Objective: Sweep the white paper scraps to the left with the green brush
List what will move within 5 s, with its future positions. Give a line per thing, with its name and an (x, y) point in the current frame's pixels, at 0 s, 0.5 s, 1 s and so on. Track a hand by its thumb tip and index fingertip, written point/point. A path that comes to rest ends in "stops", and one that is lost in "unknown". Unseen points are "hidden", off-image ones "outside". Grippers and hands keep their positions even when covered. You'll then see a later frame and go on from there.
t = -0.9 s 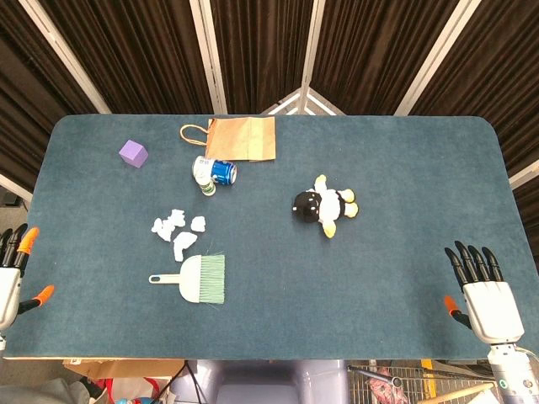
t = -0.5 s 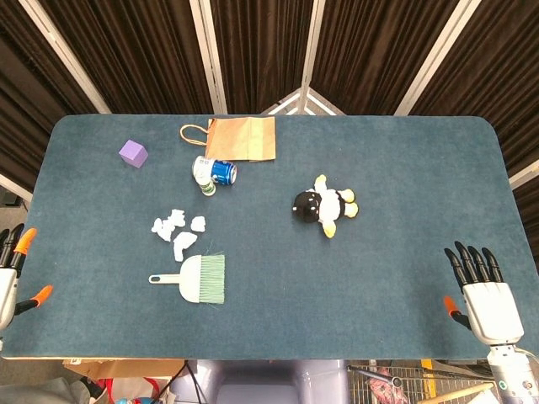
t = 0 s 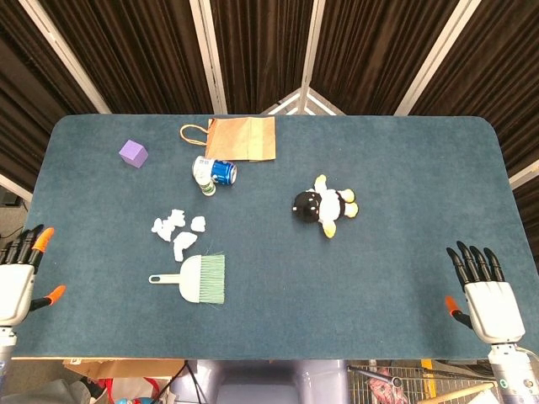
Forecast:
green hand brush: (196, 279) (196, 279) (196, 279) (196, 279) (197, 279) (209, 274) (217, 248) (188, 235) (112, 204) (153, 219) (192, 230)
large white paper scrap: (184, 244) (184, 244) (184, 244) (184, 244) (184, 244) (184, 244) (184, 244) (177, 243) (123, 239) hidden (112, 240)
jagged white paper scrap: (163, 229) (163, 229) (163, 229) (163, 229) (163, 229) (163, 229) hidden (161, 228) (133, 227) hidden (126, 226)
small twisted white paper scrap: (176, 218) (176, 218) (176, 218) (176, 218) (176, 218) (176, 218) (176, 218) (175, 218) (160, 227) (155, 231) hidden
small rounded white paper scrap: (198, 224) (198, 224) (198, 224) (198, 224) (198, 224) (198, 224) (198, 224) hidden (184, 226) hidden hidden
left robot hand: (64, 287)/(52, 228) (117, 279)/(119, 255) (153, 283)/(155, 267) (165, 285)/(168, 271) (168, 284)/(170, 272) (177, 274)/(180, 261) (186, 246)/(189, 232) (160, 234)/(162, 221) (78, 209)/(77, 195) (120, 221)/(121, 208) (163, 230)/(165, 217)

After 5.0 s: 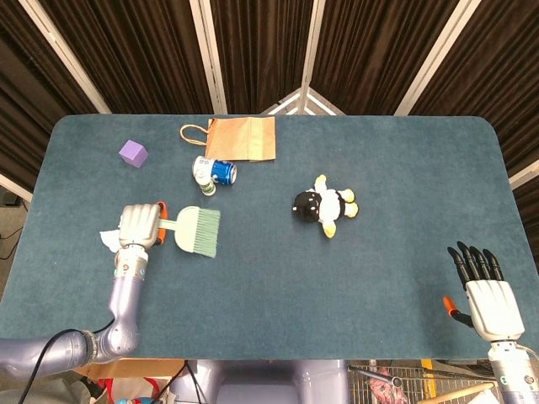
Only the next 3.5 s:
green hand brush: (192, 230) (119, 213) (101, 194) (152, 242) (87, 226) (80, 206) (149, 256) (190, 285)
large white paper scrap: (112, 240) (114, 241) (115, 241) (115, 241) hidden (85, 241) stops
jagged white paper scrap: (126, 226) hidden (130, 225) (130, 225) (109, 217) (104, 214) stops
small twisted white paper scrap: hidden (147, 233) (152, 234) hidden (139, 231) (170, 237) stops
small rounded white paper scrap: hidden (159, 216) (149, 204) stops
left robot hand: (163, 230)/(165, 217) (88, 218)/(88, 205) (65, 203)/(64, 189) (121, 242)/(122, 229) (51, 233)/(51, 220) (40, 217)/(40, 204) (119, 269)/(123, 243) (166, 300)/(173, 267)

